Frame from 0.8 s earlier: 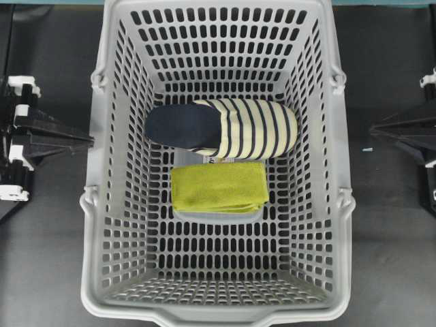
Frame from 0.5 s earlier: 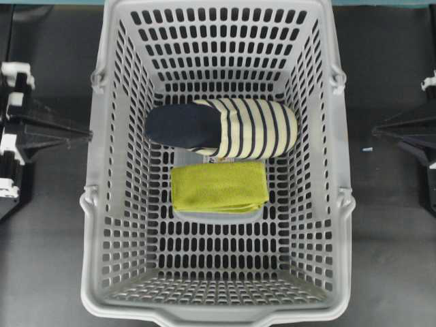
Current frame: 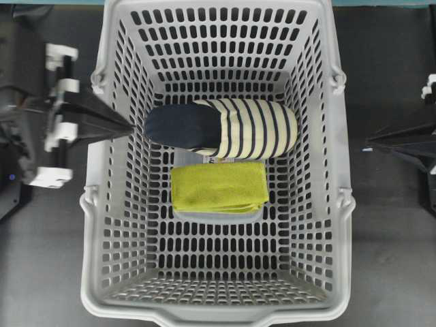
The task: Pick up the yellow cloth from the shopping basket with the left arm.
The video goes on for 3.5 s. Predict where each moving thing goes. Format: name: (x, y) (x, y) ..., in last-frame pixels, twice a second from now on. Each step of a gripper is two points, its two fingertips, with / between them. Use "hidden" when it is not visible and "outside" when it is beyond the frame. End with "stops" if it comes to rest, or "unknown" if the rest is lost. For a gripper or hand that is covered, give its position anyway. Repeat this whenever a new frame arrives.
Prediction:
yellow cloth: (219, 187) (219, 187) (219, 187) (219, 187) (218, 185) (217, 174) (218, 159) (218, 159)
robot's left gripper: (152, 122)/(151, 128) (195, 130)/(195, 172) (233, 160)/(232, 211) (233, 172)/(231, 218) (226, 188)/(226, 197) (233, 161)/(233, 173) (232, 150)/(232, 162) (233, 150)/(233, 161)
robot's right gripper: (382, 144)/(381, 131) (393, 164)/(389, 107) stops

